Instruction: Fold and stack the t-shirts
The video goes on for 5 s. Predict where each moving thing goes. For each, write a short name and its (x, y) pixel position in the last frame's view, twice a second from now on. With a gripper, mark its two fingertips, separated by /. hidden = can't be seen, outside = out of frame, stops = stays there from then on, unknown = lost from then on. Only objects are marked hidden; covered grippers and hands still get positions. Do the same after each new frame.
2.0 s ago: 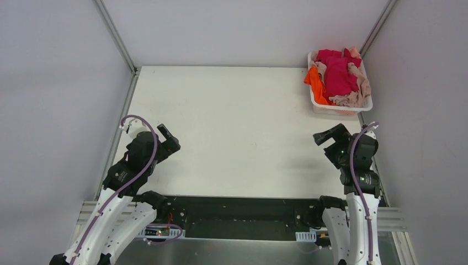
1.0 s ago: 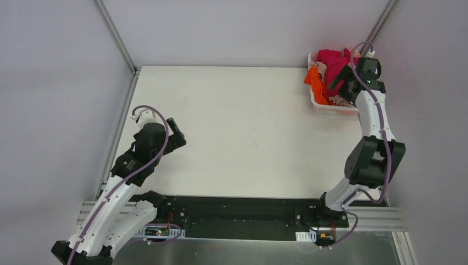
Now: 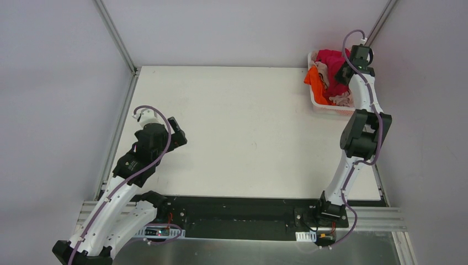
crimson t-shirt: (337, 72) (346, 54) (347, 41) (291, 76) (253, 100) (241, 123) (246, 127) (246, 127) (246, 127) (246, 127) (243, 128)
robot's left gripper: (161, 140)/(183, 132) (160, 139)/(181, 131) (160, 139)/(181, 131) (161, 139)/(182, 131) (162, 139)/(182, 131) (170, 146)/(190, 138) (192, 153)/(208, 148) (203, 146)/(214, 142) (209, 142)/(210, 142) (209, 136)/(209, 136) (202, 131)/(202, 131)
robot's right gripper: (340, 80)/(340, 80) (361, 48)/(361, 48) outside outside (263, 14)/(263, 14) (285, 105)/(285, 105) (301, 120)/(319, 129) (295, 129)/(314, 141) (291, 132)/(309, 143) (290, 130)/(307, 141) (291, 132)/(291, 132)

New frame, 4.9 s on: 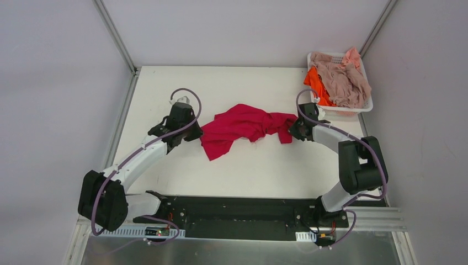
crimson t-shirt: (244, 127) (240, 128) (244, 120) (236, 98) (233, 90) (237, 123) (238, 132) (238, 132) (234, 129) (238, 128) (244, 130)
robot's left gripper: (203, 132)/(203, 132) (177, 103)/(177, 103) (130, 88)/(130, 88) (159, 50)/(159, 50) (143, 30)/(143, 30) (165, 146)/(165, 146) (158, 151)/(174, 135) (202, 119)/(220, 112) (203, 129)/(220, 122) (240, 159)/(258, 155) (217, 149)/(238, 145)
robot's right gripper: (291, 132)/(291, 132) (310, 100)/(310, 100) (344, 86)/(344, 86) (317, 58)/(317, 58) (299, 25)/(299, 25) (300, 122)/(304, 124) (309, 129)/(330, 140) (258, 144)/(278, 150) (255, 132)/(273, 140) (251, 91)/(268, 95) (263, 88)/(282, 90)

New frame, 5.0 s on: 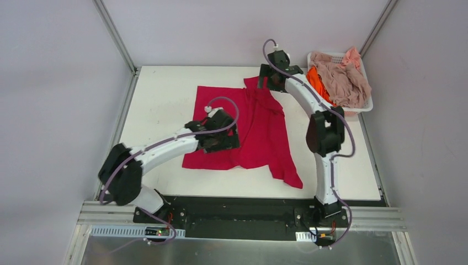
crimson t-shirt: (244, 130) (244, 130) (244, 130) (244, 130) (243, 130) (242, 130) (241, 130) (241, 130) (241, 129) (242, 118) (239, 112)
robot's left gripper: (216, 149)/(237, 145) (164, 171)/(182, 158) (174, 167)/(191, 157) (180, 164)/(194, 156) (189, 159)/(190, 159) (187, 159)/(187, 159) (183, 159)/(183, 159) (182, 159)/(182, 159) (182, 158)/(182, 158) (180, 124)/(180, 124) (138, 61)/(138, 61)
robot's right gripper: (263, 87)/(282, 90) (295, 132)/(314, 143) (297, 138)/(315, 152) (297, 139)/(315, 153) (298, 140)/(316, 153) (295, 169)/(314, 180) (295, 178)/(310, 189) (289, 178)/(301, 185) (291, 176)/(291, 176) (304, 147)/(305, 147) (359, 66)/(359, 66)

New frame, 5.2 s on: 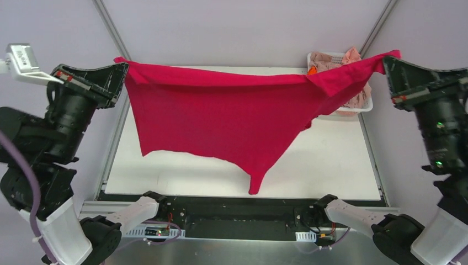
crimson t-shirt: (237, 112) (261, 132) (247, 132) (241, 132) (239, 134) (237, 137) stops
robot's left gripper: (126, 61)/(126, 61) (145, 67)/(145, 67) (178, 88)/(178, 88) (182, 89)/(182, 89) (179, 91)/(179, 91) (177, 91)/(177, 91) (175, 93)/(175, 93) (164, 103)/(176, 102) (161, 95)/(181, 90) (177, 107)/(194, 100) (172, 110)/(186, 100)
robot's right gripper: (387, 55)/(387, 55) (402, 44)/(402, 44) (298, 69)/(298, 69) (282, 80)/(282, 80) (288, 92)/(288, 92) (285, 109)/(285, 109) (283, 117)/(283, 117) (277, 128)/(286, 132) (272, 109)/(289, 120) (269, 104)/(284, 113) (272, 96)/(286, 107)

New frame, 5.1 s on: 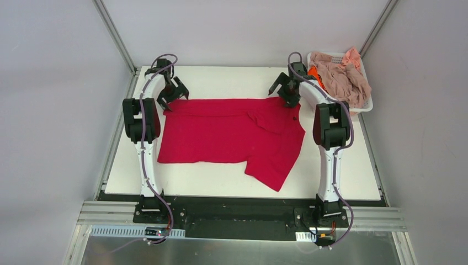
robot's left gripper: (171, 110)/(185, 100) (150, 107)/(168, 94) (149, 178)/(164, 160) (153, 167)/(163, 152) (157, 160)/(162, 151) (159, 154)/(159, 153) (160, 153)/(160, 153) (160, 153)/(160, 153) (159, 153)/(160, 153) (157, 163)/(157, 163) (159, 145)/(159, 145)
robot's right gripper: (271, 95)/(285, 105) (264, 94)/(283, 101) (283, 143)/(302, 153) (278, 143)/(295, 153) (277, 143)/(295, 152) (279, 146)/(297, 155) (265, 176)/(284, 177) (268, 182)/(281, 182) (273, 184)/(273, 184) (276, 190)/(276, 190) (274, 148)/(275, 148)

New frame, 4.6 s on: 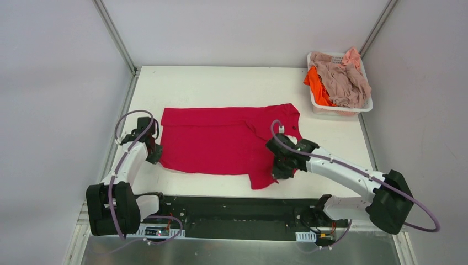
crimson t-shirt: (235, 142) (234, 135) (233, 130) (233, 128) (232, 127) (232, 126) (232, 126) (232, 126) (232, 126) (232, 126) (228, 127)
robot's left gripper: (157, 158)/(157, 158) (159, 143)/(159, 143) (159, 133)/(159, 133) (159, 131)/(159, 131) (160, 131)/(160, 131) (155, 136)/(163, 126) (149, 124)/(163, 108) (175, 132)/(192, 123) (173, 134)/(189, 124) (183, 113)/(200, 103) (188, 132)/(204, 122)
robot's right gripper: (275, 177)/(275, 177) (274, 140)/(274, 140) (273, 125)/(273, 125) (278, 115)/(278, 115) (276, 109)/(276, 109) (275, 105)/(278, 106) (269, 111)/(286, 120) (252, 109)/(268, 118) (248, 93)/(264, 102) (268, 122)/(285, 133) (266, 112)/(282, 123)

